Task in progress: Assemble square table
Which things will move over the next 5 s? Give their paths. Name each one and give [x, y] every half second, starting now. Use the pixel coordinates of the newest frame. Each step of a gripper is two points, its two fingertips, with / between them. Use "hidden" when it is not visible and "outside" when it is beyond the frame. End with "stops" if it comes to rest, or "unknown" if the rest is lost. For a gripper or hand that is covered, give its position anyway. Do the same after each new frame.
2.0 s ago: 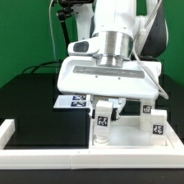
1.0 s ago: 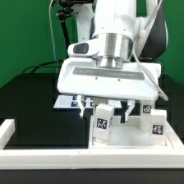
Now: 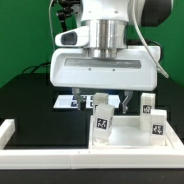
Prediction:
gripper: [84, 110]/[117, 112] [76, 112]/[109, 115] [81, 116]/[114, 119] [85, 117]/[111, 119] [92, 117]/[105, 119] [93, 118]/[101, 122] [95, 118]/[93, 123] [101, 118]/[111, 126] [93, 118]/[118, 126] [91, 120]/[124, 123] [101, 120]/[114, 123]

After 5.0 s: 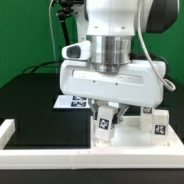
white table leg: [106, 126] [103, 126] [103, 126] [103, 126] [102, 126] [102, 126] [102, 126] [102, 127] [103, 127] stops
gripper: [101, 120]/[114, 123] [100, 121]/[108, 125] [104, 121]/[104, 126] [105, 122]/[115, 131] [98, 123]/[122, 130] [86, 123]/[119, 126] [95, 124]/[110, 126] [96, 124]/[106, 127] [98, 123]/[96, 128] [103, 120]/[108, 131] [97, 121]/[118, 130]

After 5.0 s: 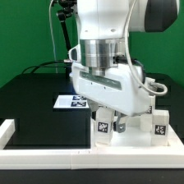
gripper: [97, 121]/[118, 130] [94, 123]/[121, 129] [100, 124]/[110, 128] [103, 123]/[105, 129] [107, 124]/[103, 130] [106, 124]/[116, 133] [100, 124]/[124, 132] [98, 127]/[121, 132] [100, 127]/[109, 132] [103, 127]/[103, 132] [107, 127]/[102, 132]

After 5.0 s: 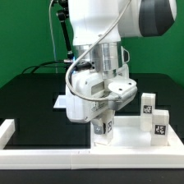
gripper: [107, 127]/[102, 132] [103, 123]/[110, 131] [96, 124]/[114, 131] [90, 126]/[118, 130] [95, 127]/[106, 130] [97, 125]/[98, 130] [102, 125]/[95, 130] [105, 123]/[96, 133] [101, 123]/[107, 133] [88, 124]/[113, 131] [92, 127]/[109, 131]

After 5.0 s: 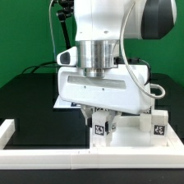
white table leg: [102, 129] [102, 129] [100, 129] [101, 129] [102, 129] [102, 129] [102, 129] [102, 129] [99, 123] stops
white square tabletop with legs: [131, 135] [131, 135] [129, 135] [131, 134] [131, 134] [131, 135] [131, 135] [131, 135] [125, 130] stops
gripper: [92, 127]/[109, 131] [96, 127]/[103, 131] [95, 126]/[95, 131] [101, 125]/[95, 130] [103, 124]/[95, 131] [105, 122]/[91, 133] [105, 123]/[91, 134] [106, 121]/[93, 132] [110, 110]/[100, 117] [115, 102]/[105, 109] [119, 90]/[109, 94]

